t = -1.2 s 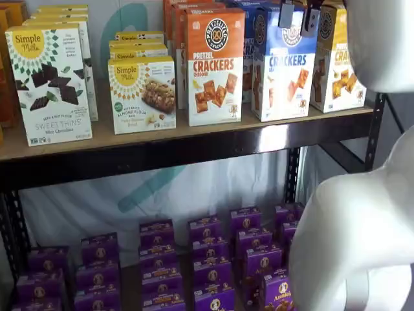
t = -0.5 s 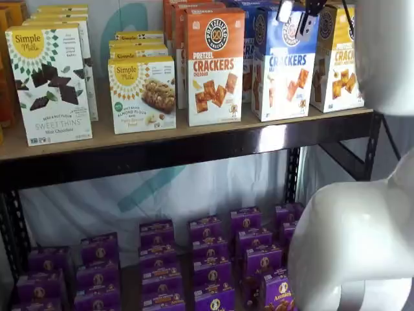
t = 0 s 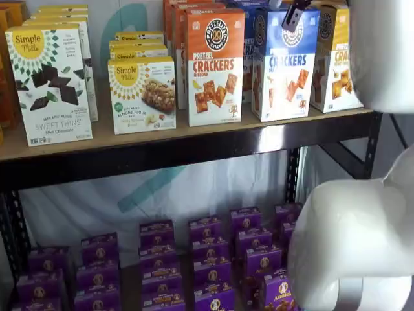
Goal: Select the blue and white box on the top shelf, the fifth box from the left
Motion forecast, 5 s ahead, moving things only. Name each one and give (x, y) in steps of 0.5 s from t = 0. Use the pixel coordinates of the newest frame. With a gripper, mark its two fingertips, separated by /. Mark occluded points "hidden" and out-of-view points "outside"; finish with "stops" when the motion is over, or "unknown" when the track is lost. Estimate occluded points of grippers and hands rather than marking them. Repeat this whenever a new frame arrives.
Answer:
robot gripper: (274, 8)/(288, 30) (279, 2)/(289, 24) (282, 1)/(292, 21) (280, 7)/(289, 26) (277, 13)/(286, 28) (276, 12)/(284, 25) (277, 15)/(286, 28) (280, 19)/(290, 32) (283, 22)/(293, 34) (283, 24)/(293, 35) (282, 25)/(291, 36)

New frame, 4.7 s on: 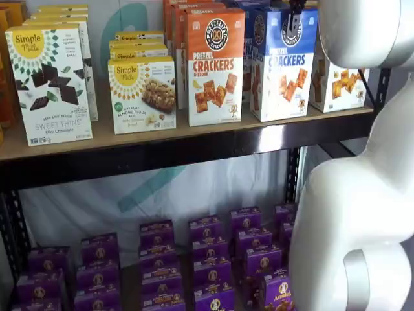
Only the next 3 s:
blue and white pretzel crackers box: (283, 63) (283, 63) (283, 63) (282, 62) (286, 60) (293, 59) (299, 65)
robot gripper: (282, 25)/(292, 36) (282, 26)/(291, 36) (281, 29)/(290, 37) (280, 29)/(289, 36) (283, 26)/(293, 33) (287, 24)/(299, 31) (293, 29)/(306, 37)

